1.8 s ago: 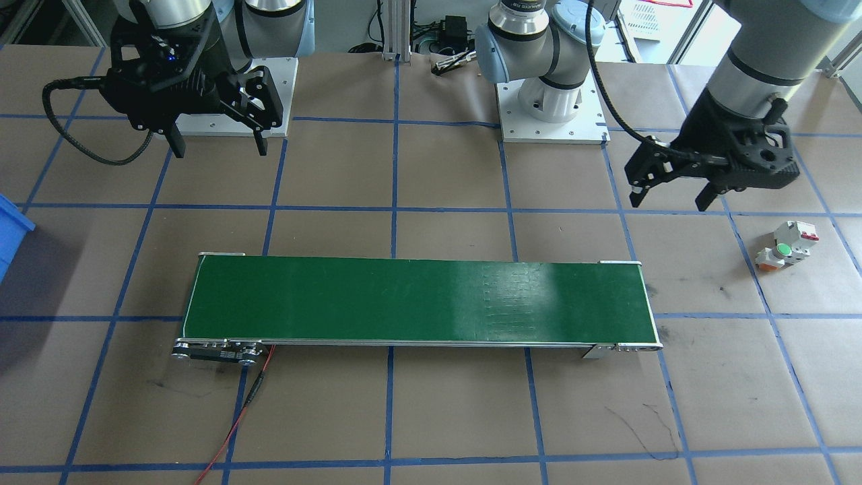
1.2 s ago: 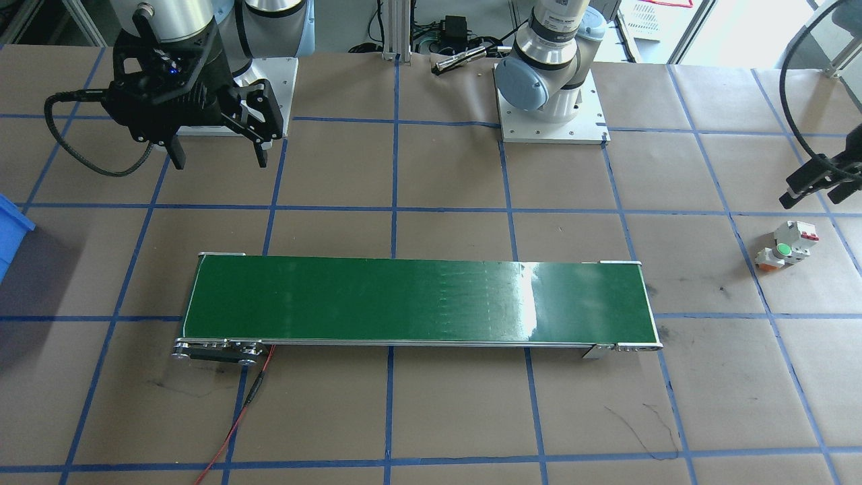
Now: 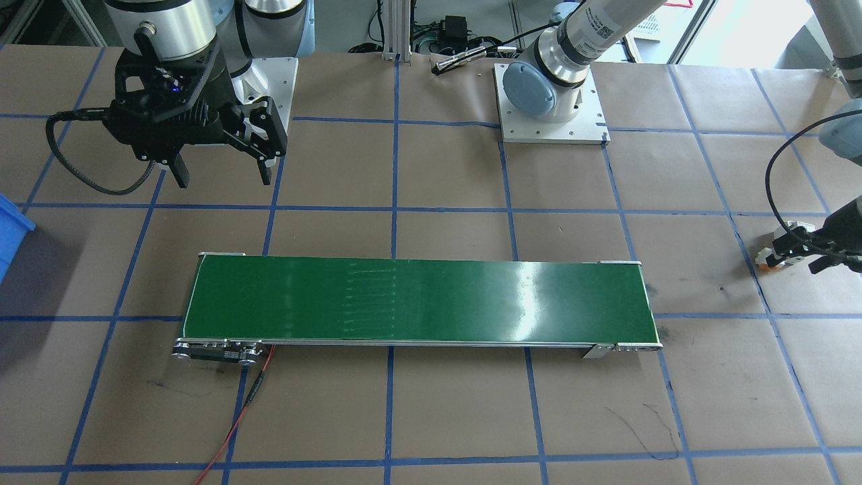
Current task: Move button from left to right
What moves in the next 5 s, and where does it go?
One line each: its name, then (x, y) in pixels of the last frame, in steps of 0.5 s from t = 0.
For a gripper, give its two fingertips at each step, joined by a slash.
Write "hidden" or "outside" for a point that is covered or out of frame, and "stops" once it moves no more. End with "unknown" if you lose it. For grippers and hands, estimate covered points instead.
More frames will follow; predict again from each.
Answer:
green push button: (773, 256) (773, 256) (773, 256) (773, 256) (766, 258) (744, 263) (721, 269) (687, 279) (653, 288) (646, 289) (632, 302)
robot's left gripper: (813, 269)/(773, 263) (807, 272)/(766, 258) (800, 267)/(761, 251) (772, 259)/(772, 259) (777, 259)/(777, 259) (782, 247)/(782, 247) (720, 273)/(720, 273) (668, 288)/(668, 288) (655, 292)/(655, 292) (654, 294)/(648, 293) (674, 291)/(633, 288)
robot's right gripper: (266, 180)/(189, 183) (268, 186)/(192, 189) (267, 188)/(190, 191) (265, 189)/(189, 191) (264, 189)/(187, 191) (263, 191)/(185, 193) (263, 192)/(186, 194) (265, 195)/(189, 197) (267, 198)/(191, 201) (253, 198)/(177, 202) (248, 200)/(172, 203)

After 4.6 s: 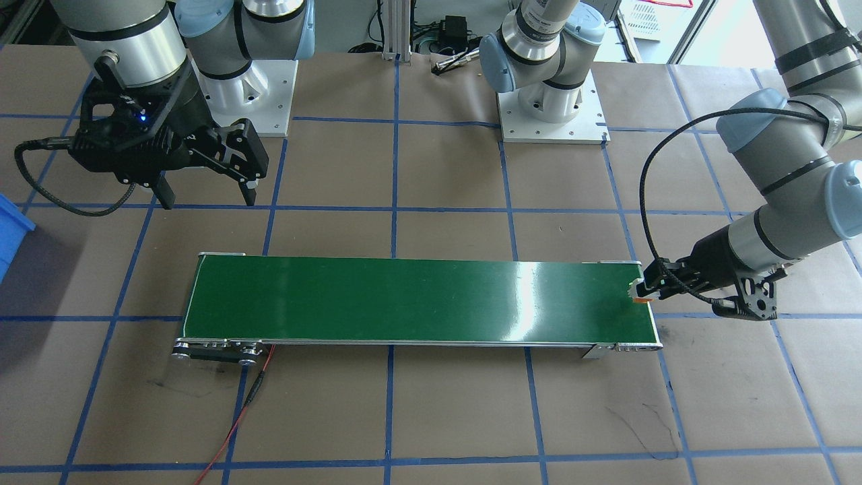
green push button: (645, 290) (627, 306) (604, 318) (567, 318) (531, 318) (491, 317) (444, 316) (399, 316) (355, 317) (311, 318) (286, 317)
robot's left gripper: (659, 294)/(643, 292) (672, 289)/(631, 287) (663, 260)/(619, 258) (685, 232)/(639, 231) (726, 226)/(685, 233) (727, 231)/(687, 239) (725, 233)/(686, 240) (723, 233)/(684, 241) (725, 237)/(686, 244) stops
robot's right gripper: (250, 199)/(174, 202) (248, 200)/(172, 203) (247, 202)/(172, 204) (250, 206)/(175, 209) (280, 275)/(211, 283) (316, 324)/(257, 333) (337, 318)/(285, 326) (339, 315)/(288, 321) (340, 312)/(290, 316) (319, 320)/(317, 320) (289, 323)/(289, 323)

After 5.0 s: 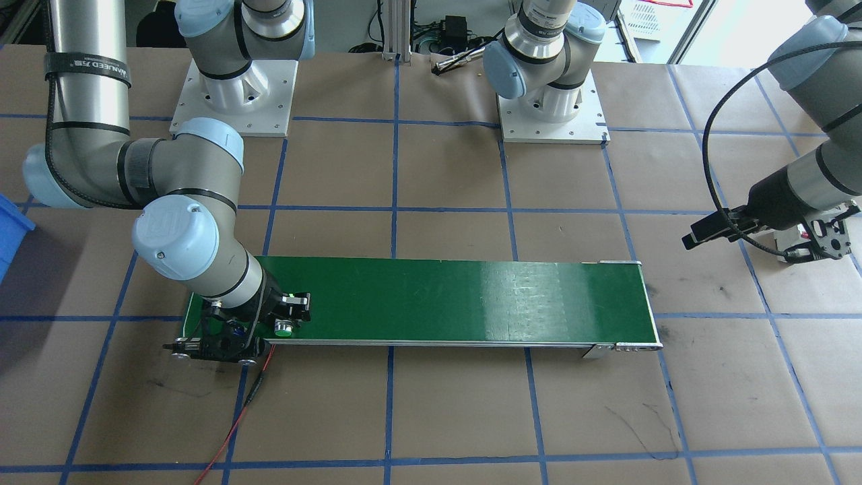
robot's left gripper: (729, 237)/(689, 244) (730, 237)/(690, 245) (733, 235)/(693, 243) (737, 231)/(696, 239) (758, 223)/(712, 232) (741, 225)/(690, 230) (705, 222)/(646, 221) (686, 213)/(625, 209) (667, 211)/(607, 204) (660, 211)/(600, 202) (670, 209)/(608, 202)
robot's right gripper: (288, 323)/(288, 323) (232, 321)/(232, 321) (23, 298)/(23, 298) outside outside outside outside outside (43, 178)/outside (204, 179)/(129, 181) (221, 210)/(147, 212)

